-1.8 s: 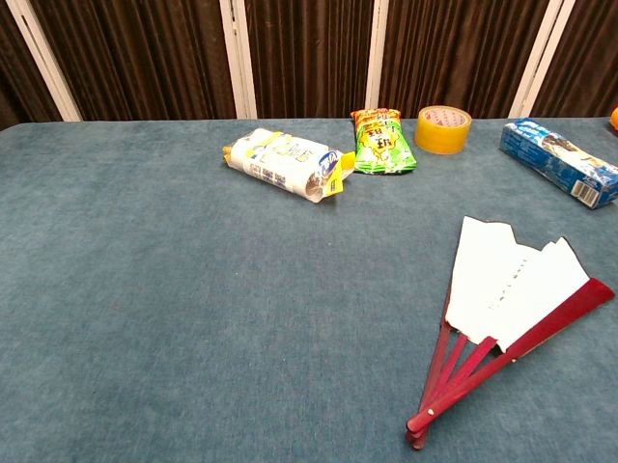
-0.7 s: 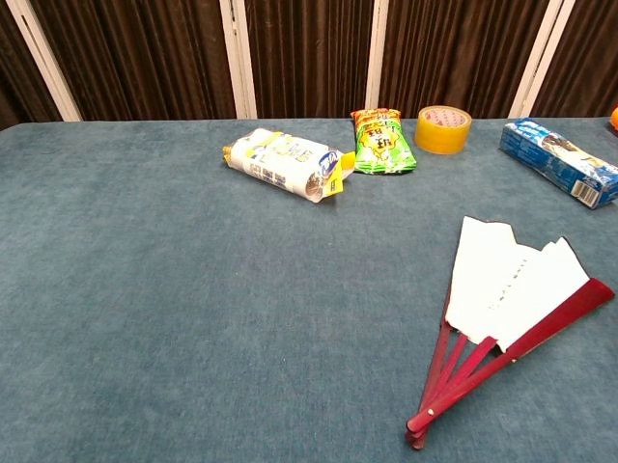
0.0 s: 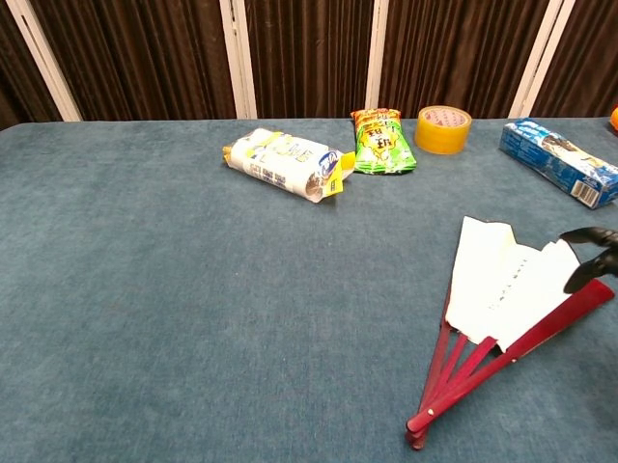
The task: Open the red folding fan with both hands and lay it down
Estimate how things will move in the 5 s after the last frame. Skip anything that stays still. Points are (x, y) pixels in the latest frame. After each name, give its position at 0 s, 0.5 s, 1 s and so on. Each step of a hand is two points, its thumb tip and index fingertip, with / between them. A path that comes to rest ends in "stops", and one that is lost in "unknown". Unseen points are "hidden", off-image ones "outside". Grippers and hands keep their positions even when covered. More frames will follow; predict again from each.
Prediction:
red folding fan: (503, 309) (503, 309) (503, 309) (503, 309) (500, 307) (497, 303) (499, 289) (500, 256) (485, 214) (475, 176) (433, 87)
right robot hand: (616, 355)/(568, 290) (580, 359)/(543, 299) (548, 362)/(522, 310) (537, 363)/(520, 324) (524, 350)/(518, 322) (518, 341)/(517, 319) (521, 312)/(520, 293) (514, 264)/(517, 249) (495, 201)/(503, 186) (478, 149)/(483, 130) (422, 51)/(429, 26)

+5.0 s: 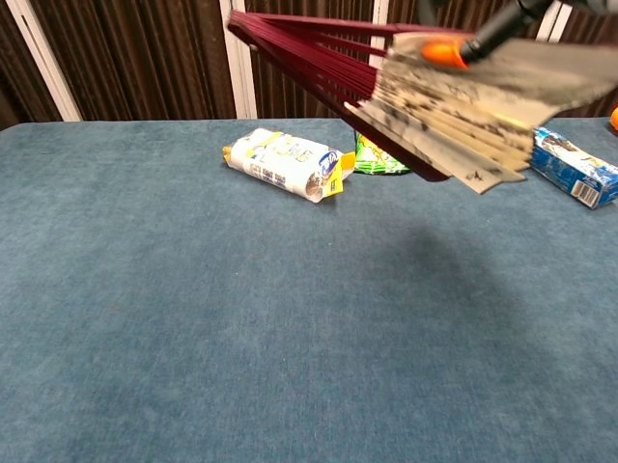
red folding fan: (433, 87) (355, 64) (257, 72) (202, 92) (174, 95) (176, 85) (195, 71) (209, 69) (214, 68) (220, 66) (228, 68)
left robot hand: outside outside (8, 204)/(22, 98) (46, 209)/(69, 115) (98, 227)/(122, 142) (152, 234)/(172, 149) (182, 216)/(201, 138) (188, 187)/(204, 118) (196, 175)/(210, 112) (199, 164)/(212, 105) (215, 182)/(231, 118)
right robot hand: (422, 51)/(429, 26) (349, 18)/(356, 4) (238, 27)/(246, 0) (161, 47)/(171, 17) (123, 40)/(134, 8) (118, 21)/(130, 0) (135, 8)/(147, 0) (149, 4)/(160, 0) (154, 2)/(166, 0) (160, 0)/(172, 0) (171, 1)/(182, 0)

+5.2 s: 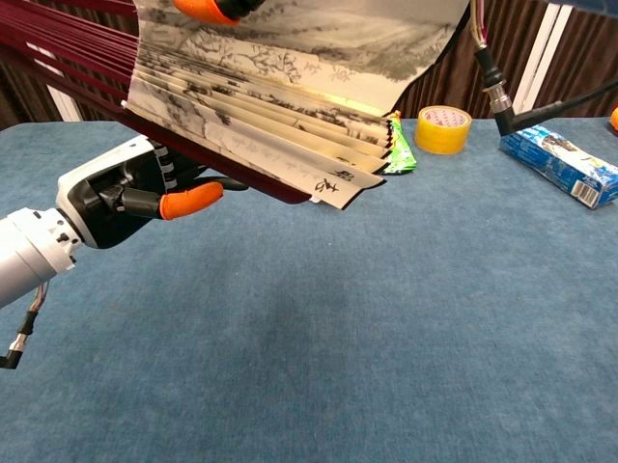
red folding fan: (232, 69) (232, 69) (247, 75) (262, 61) (262, 46) (273, 42) (291, 51) (308, 58) (323, 78) (341, 118) (374, 148)
left robot hand: (221, 189)/(238, 123) (232, 173)/(238, 114) (234, 177)/(224, 125) (197, 136)/(178, 77) (145, 102)/(125, 46) (100, 78)/(82, 27) (77, 62)/(65, 19) (74, 46)/(64, 11) (83, 54)/(74, 15) (80, 76)/(52, 0) (43, 79)/(5, 0)
right robot hand: (175, 2)/(185, 0) (173, 1)/(184, 0) (201, 0)/(211, 0) outside outside outside outside (479, 20)/(486, 0) (485, 69)/(493, 33) (502, 122)/(493, 54) (541, 111)/(528, 43)

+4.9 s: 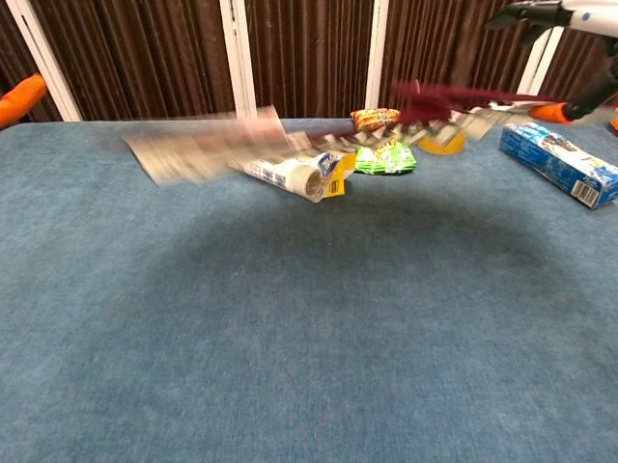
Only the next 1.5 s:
red folding fan: (372, 135) (382, 200) (388, 239) (388, 239)
right robot hand: (530, 112)/(522, 44) (585, 109)/(549, 38) (616, 108)/(565, 35) outside

